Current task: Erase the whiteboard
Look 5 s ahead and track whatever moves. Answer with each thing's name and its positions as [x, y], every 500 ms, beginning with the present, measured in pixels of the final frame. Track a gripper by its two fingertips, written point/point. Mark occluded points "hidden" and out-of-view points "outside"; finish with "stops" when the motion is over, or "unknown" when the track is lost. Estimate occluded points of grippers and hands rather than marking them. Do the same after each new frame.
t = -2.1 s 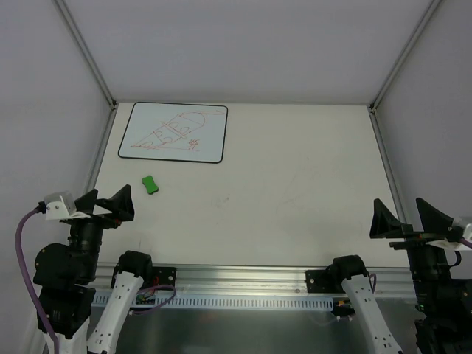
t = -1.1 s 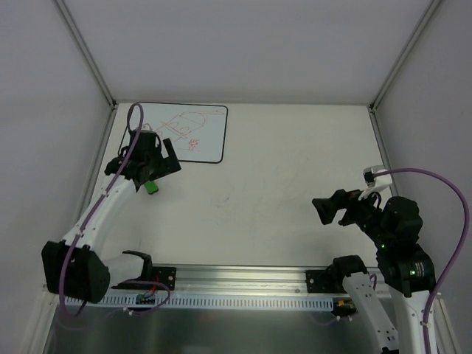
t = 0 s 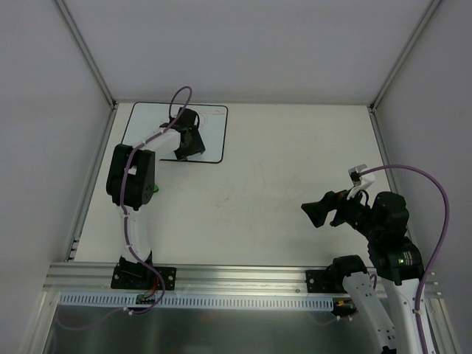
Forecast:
black-rimmed whiteboard: [176, 132] [179, 136] [223, 172] [230, 182] [230, 182] [230, 183] [232, 185] [241, 193] stops
green eraser: [150, 184] [150, 184] hidden [151, 206] [151, 206] [151, 206] [151, 206] [151, 206] [151, 206] [154, 206] [159, 205]
robot's left gripper: [188, 158]/[201, 153] [223, 169]/[232, 168] [274, 218]/[281, 220] [236, 201]/[261, 203] [178, 194]/[203, 187] [151, 195]/[175, 185] [139, 198]/[164, 188] [136, 202]/[162, 193] [139, 204]/[163, 198] [153, 204]/[167, 200] [152, 203]/[165, 199]
robot's right gripper: [303, 205]/[324, 197] [304, 206]/[325, 198] [306, 209]/[328, 201] [313, 195]/[337, 200] [289, 192]/[303, 195] [276, 199]/[282, 200] [281, 200]/[283, 200] [295, 216]/[297, 217] stops

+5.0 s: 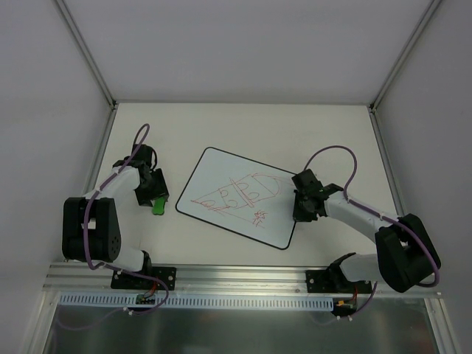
black-rimmed whiteboard: [243, 196] [242, 196] [242, 196] [241, 196] [240, 195] [240, 194] [238, 194] [236, 193] [234, 194] stops
green eraser: [159, 205] [159, 205] [159, 205] [171, 199] [190, 196] [207, 197] [218, 195] [191, 194] [183, 198] [207, 204] [224, 208]
robot's left gripper: [152, 203]/[165, 199] [153, 205]/[163, 202] [156, 205]/[162, 203] [175, 193]/[182, 192] [186, 197]/[193, 196] [210, 196]/[217, 196] [210, 195]/[217, 195] [187, 196]/[193, 194] [176, 198]/[183, 196] [210, 205]/[217, 205] [220, 208]/[227, 208]
robot's right gripper: [295, 219]/[296, 219] [295, 220]/[295, 220] [294, 220]/[295, 220] [294, 220]/[295, 220] [293, 217]/[293, 217] [292, 216]/[292, 216] [291, 216]/[291, 216] [289, 215]/[289, 215] [287, 215]/[287, 215] [286, 215]/[286, 215] [284, 212]/[284, 212]

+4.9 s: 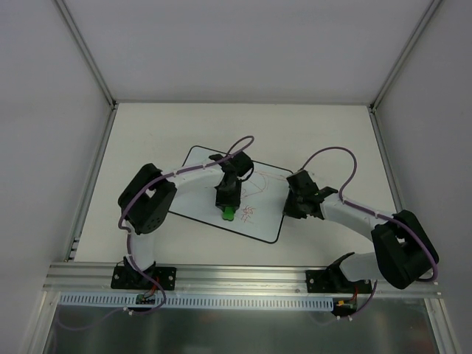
green eraser: [229, 211] [195, 190] [221, 184] [224, 196] [229, 197] [239, 203] [231, 209] [252, 218] [224, 204] [235, 203] [252, 213]
robot's left gripper: [225, 210]/[232, 210] [192, 189]/[199, 188] [222, 184]/[228, 185] [217, 196]/[223, 196] [218, 196]/[225, 197] [236, 204]/[242, 205] [226, 209]/[233, 210] [250, 218]/[257, 220] [215, 202]/[222, 202] [238, 203]/[245, 205] [250, 213]/[257, 215]

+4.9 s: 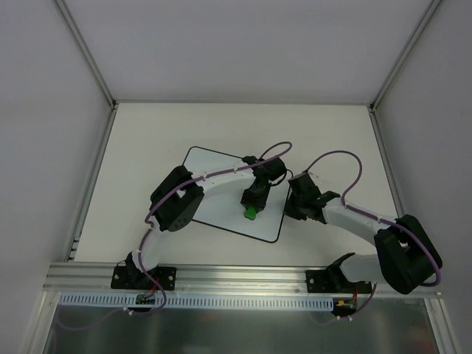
green eraser: [252, 210] [252, 220] [221, 198] [207, 177] [213, 176] [208, 181] [244, 193] [247, 201] [223, 198] [240, 208] [245, 211]
robot's left gripper: [250, 211]/[257, 213] [249, 222]/[255, 224] [220, 199]/[227, 199] [202, 174]/[209, 175] [240, 185]/[246, 188] [206, 181]/[213, 181] [241, 191]/[248, 193] [245, 201]/[252, 203] [216, 197]/[222, 197] [242, 211]/[249, 213] [229, 206]/[253, 211]
robot's right gripper: [285, 212]/[285, 212] [285, 212]/[285, 212] [285, 212]/[285, 212] [285, 212]/[285, 212] [285, 212]/[285, 212] [285, 212]/[285, 212] [285, 212]/[285, 212] [286, 213]/[286, 213] [286, 213]/[286, 213] [287, 214]/[287, 214] [289, 217]/[298, 220]

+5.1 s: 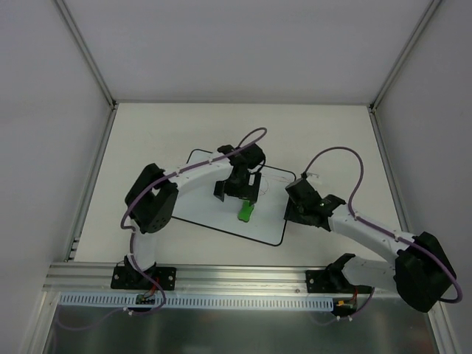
green eraser: [246, 211] [246, 211] [246, 211] [243, 211] [243, 211] [244, 211] [248, 214] [251, 217] [258, 222] [261, 221] [247, 202]
robot's left gripper: [224, 199]/[249, 204] [177, 205]/[203, 201] [172, 208]/[196, 202] [171, 208]/[196, 202] [172, 207]/[196, 201] [174, 208]/[198, 202] [171, 201]/[195, 197] [169, 196]/[186, 191] [175, 192]/[176, 192] stops
robot's right gripper: [287, 215]/[298, 217] [248, 206]/[263, 205] [244, 208]/[259, 209] [242, 207]/[256, 209] [241, 205]/[254, 208] [244, 206]/[251, 208] [248, 211]/[255, 212] [249, 212]/[256, 213] [262, 218]/[268, 219] [259, 217]/[265, 218] [242, 196]/[248, 196]

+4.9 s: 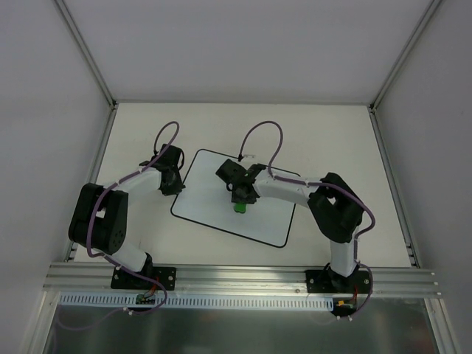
green eraser: [241, 204] [279, 191] [250, 176] [255, 175] [285, 178] [247, 183] [263, 191] [267, 194] [272, 189] [290, 184] [271, 184]
robot's right gripper: [240, 199]/[246, 200] [279, 186]/[285, 188] [249, 173]/[255, 173] [245, 173]/[251, 174] [290, 175]/[296, 177] [240, 180]/[246, 181] [286, 188]/[292, 191] [250, 191]/[256, 191] [285, 180]/[290, 182] [300, 182]/[305, 185] [269, 179]/[275, 182]

